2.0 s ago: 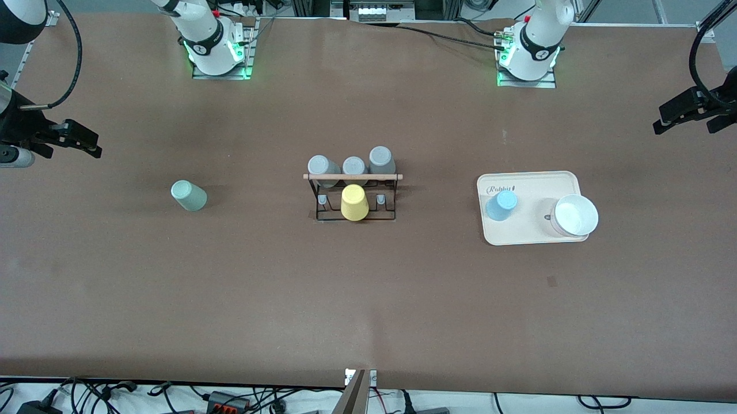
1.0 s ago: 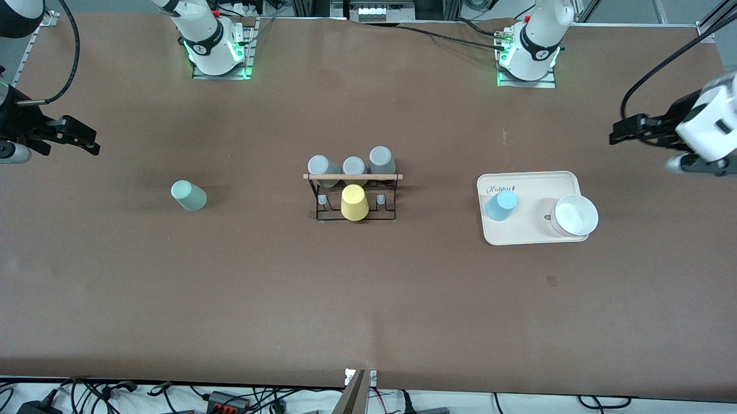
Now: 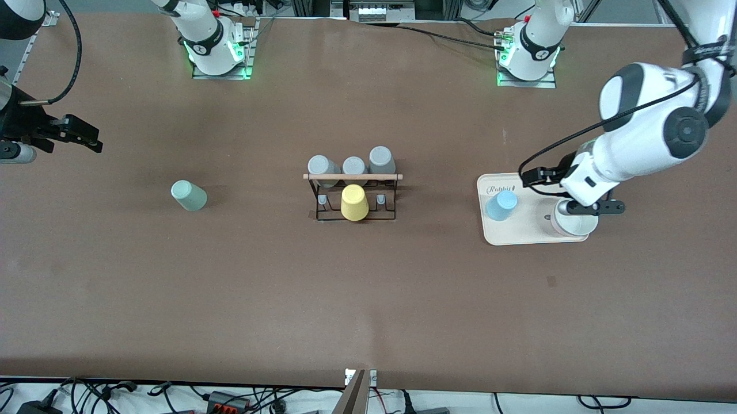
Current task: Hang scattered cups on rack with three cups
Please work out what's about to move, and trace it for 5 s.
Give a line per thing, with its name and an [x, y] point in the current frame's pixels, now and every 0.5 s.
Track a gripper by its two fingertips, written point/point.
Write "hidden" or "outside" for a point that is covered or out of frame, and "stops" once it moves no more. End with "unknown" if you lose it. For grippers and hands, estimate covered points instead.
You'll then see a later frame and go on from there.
light blue cup: [501, 206] [501, 206] [501, 206] [501, 206] [504, 206] [507, 209] [467, 211] [414, 206] [387, 203] hidden hidden
robot's left gripper: [525, 184]/[558, 184] [496, 196]/[526, 195] [493, 200]/[523, 199] [492, 204]/[519, 203] [496, 204]/[517, 203] [507, 208]/[531, 205] [461, 209]/[485, 202] [401, 205]/[423, 195] [379, 196]/[401, 186] [374, 199]/[395, 189] [371, 203]/[392, 193]

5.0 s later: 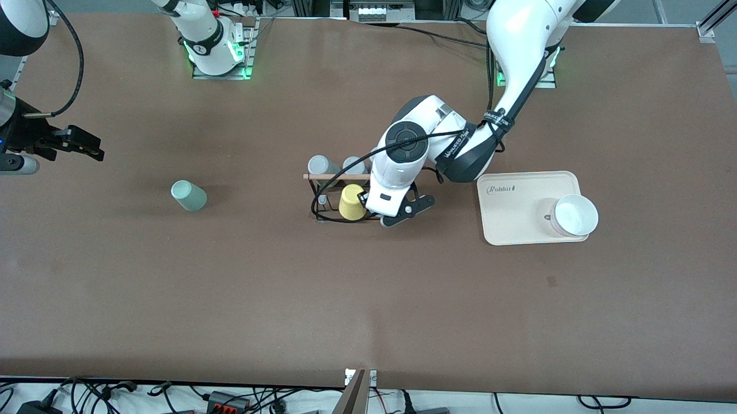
mint green cup: [189, 195] [189, 195] [189, 195] [189, 195] [189, 195] [189, 195] [189, 195] [189, 195] [189, 196] [194, 200] [223, 203]
robot's left gripper: [371, 203]/[392, 193] [372, 204]/[392, 194] [374, 214]/[402, 198] [456, 222]/[489, 203] [524, 200]/[562, 187] [559, 169]/[601, 162] [596, 156]/[641, 155] [634, 142]/[682, 141] [648, 137]/[697, 136] [647, 136]/[696, 134] [649, 121]/[699, 120]
robot's right gripper: [56, 157]/[100, 157] [61, 160]/[104, 160] [61, 161]/[104, 162] [87, 178]/[127, 178] [126, 195]/[162, 193] [153, 193]/[185, 191] [162, 192]/[192, 191] [165, 192]/[195, 190] [169, 191]/[196, 190] [174, 196]/[195, 194] [204, 196]/[228, 194]

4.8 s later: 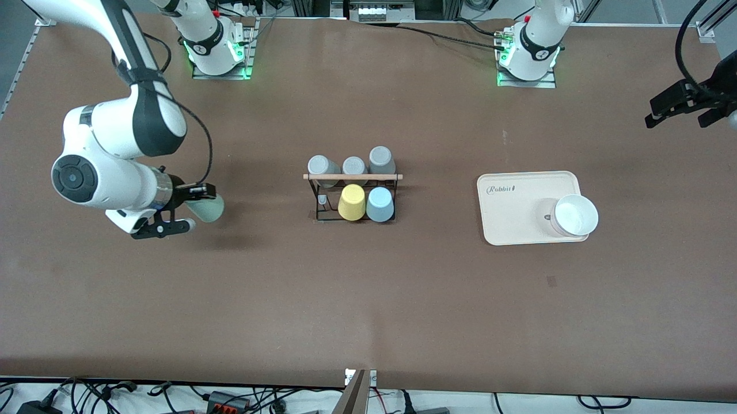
mint green cup: [205, 205] [259, 199] [296, 201] [315, 200] [322, 199] stops
robot's right gripper: [186, 198]/[210, 195] [243, 186]/[269, 186] [285, 189]/[310, 192] [303, 185]/[327, 188] [307, 185]/[331, 188] [309, 189]/[332, 192] [306, 194]/[334, 199] [263, 194]/[299, 204] [170, 214]/[210, 221] [73, 218]/[117, 224] [31, 200]/[80, 201]

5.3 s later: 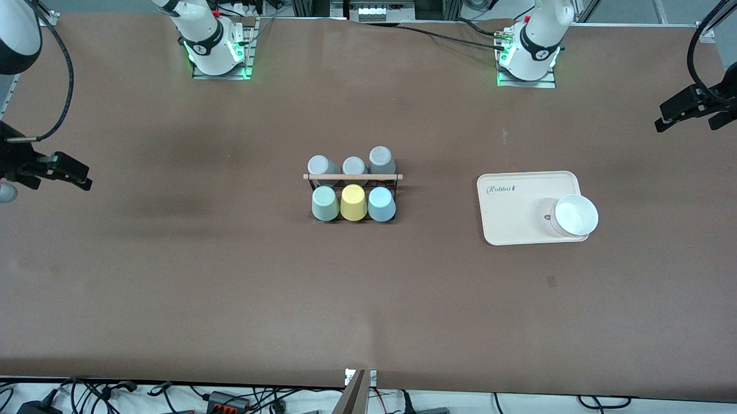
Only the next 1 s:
robot's right gripper: [40, 184]/[88, 186] [58, 158]/[102, 159] [61, 153]/[104, 154]

